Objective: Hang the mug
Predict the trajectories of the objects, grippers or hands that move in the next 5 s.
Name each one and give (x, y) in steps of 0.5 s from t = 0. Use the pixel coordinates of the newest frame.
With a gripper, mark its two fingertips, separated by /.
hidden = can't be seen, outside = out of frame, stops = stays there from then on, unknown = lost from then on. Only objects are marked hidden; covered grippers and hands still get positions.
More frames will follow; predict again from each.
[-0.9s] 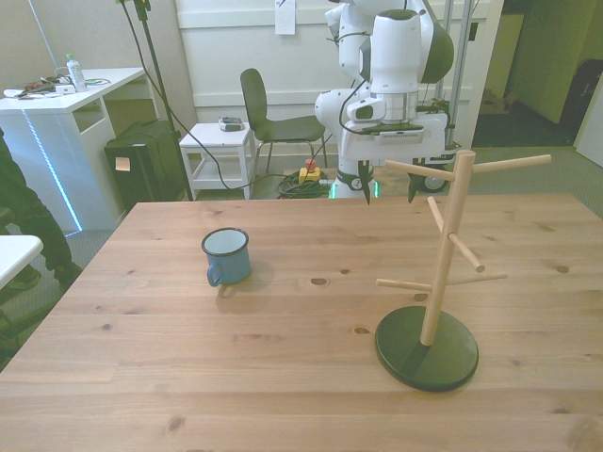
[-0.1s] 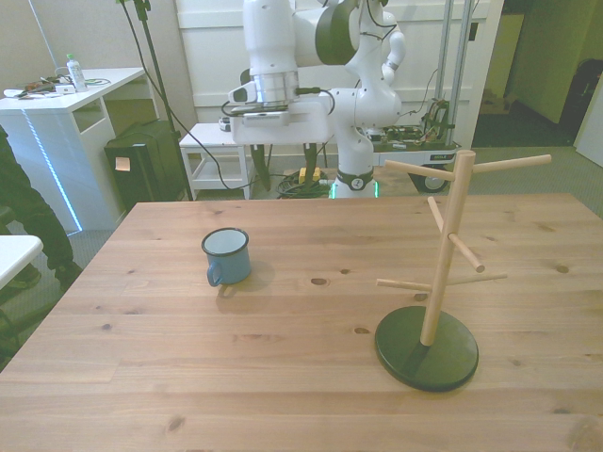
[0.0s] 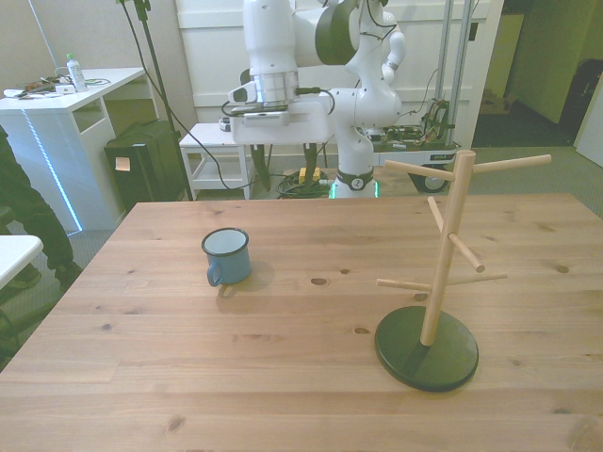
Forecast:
blue mug: (226, 257) (226, 257) (226, 257) (226, 257) (226, 257) (227, 257) (231, 257) (240, 250) (241, 215) (264, 182) (322, 154)
robot gripper: (268, 191)/(309, 188) (219, 201)/(253, 202) (198, 219)/(230, 223) (193, 236)/(225, 241) (200, 246)/(232, 252) (210, 250)/(232, 256) (216, 250)/(229, 256) (220, 250)/(227, 253) (217, 213)/(226, 214) (238, 183)/(247, 183) (293, 164)/(303, 163)

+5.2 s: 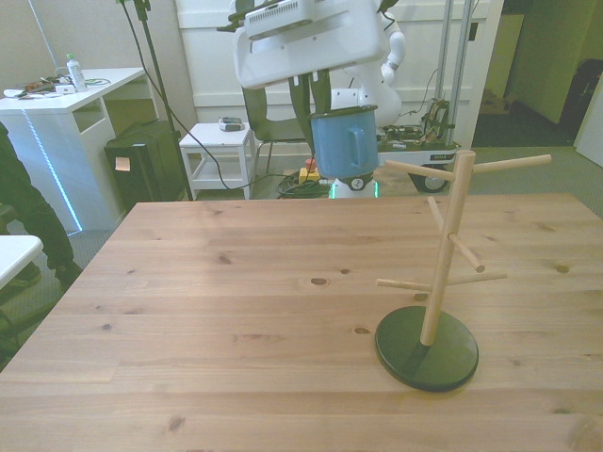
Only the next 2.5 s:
blue mug: (345, 142) (362, 151) (395, 157) (413, 168) (412, 188) (411, 206)
robot gripper: (315, 156)/(325, 154) (331, 162)/(341, 160) (361, 168)/(373, 166) (378, 175)/(391, 173) (366, 178)/(387, 177) (347, 176)/(377, 175)

